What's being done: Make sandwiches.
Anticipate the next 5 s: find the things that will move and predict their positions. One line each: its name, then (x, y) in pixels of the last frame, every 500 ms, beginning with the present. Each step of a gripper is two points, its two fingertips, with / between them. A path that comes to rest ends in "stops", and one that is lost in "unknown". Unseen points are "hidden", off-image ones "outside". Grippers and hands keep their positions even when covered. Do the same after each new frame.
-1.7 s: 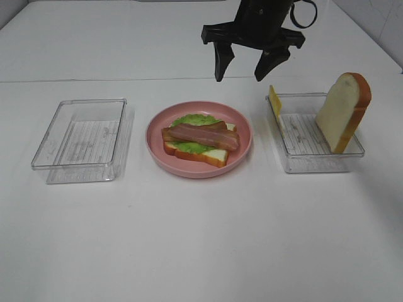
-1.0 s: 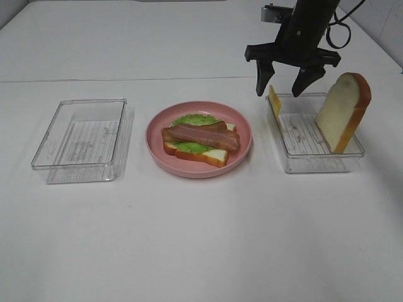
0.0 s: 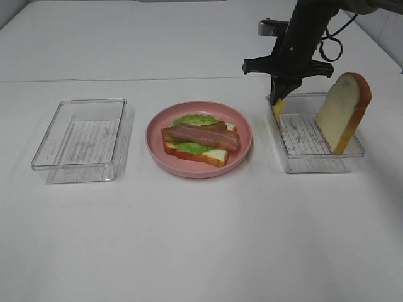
yellow cheese slice: (277, 108) (272, 80) (216, 83) (206, 96) (204, 110) (201, 124) (202, 128) (203, 131) stops
white bread slice: (343, 113) (343, 113) (343, 113) (343, 113) (343, 113) (343, 113) (343, 113) (343, 113) (343, 113) (343, 113) (340, 102)
black robot gripper: (273, 104)/(277, 103) (270, 70)/(274, 68) (215, 74)/(219, 73) (202, 87)/(213, 85) (195, 100)/(216, 98) (189, 113)/(218, 112) (230, 86)/(265, 84) (275, 57)/(317, 54) (332, 42)/(377, 44) (340, 64)/(385, 65) (337, 67)/(375, 66)

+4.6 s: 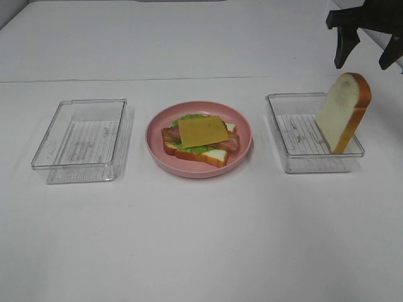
white bread slice: (343, 113) (339, 100) (335, 87) (316, 73) (253, 76) (199, 101) (192, 116) (199, 122) (202, 125) stops
black robot gripper: (338, 69)/(383, 69) (337, 67)/(373, 65) (336, 65)/(363, 61) (321, 58)/(341, 53) (260, 60)/(280, 58) (206, 88)/(226, 89) (197, 103)/(222, 111) (210, 110)/(246, 119) (249, 108)/(293, 108) (314, 116)/(366, 107) outside

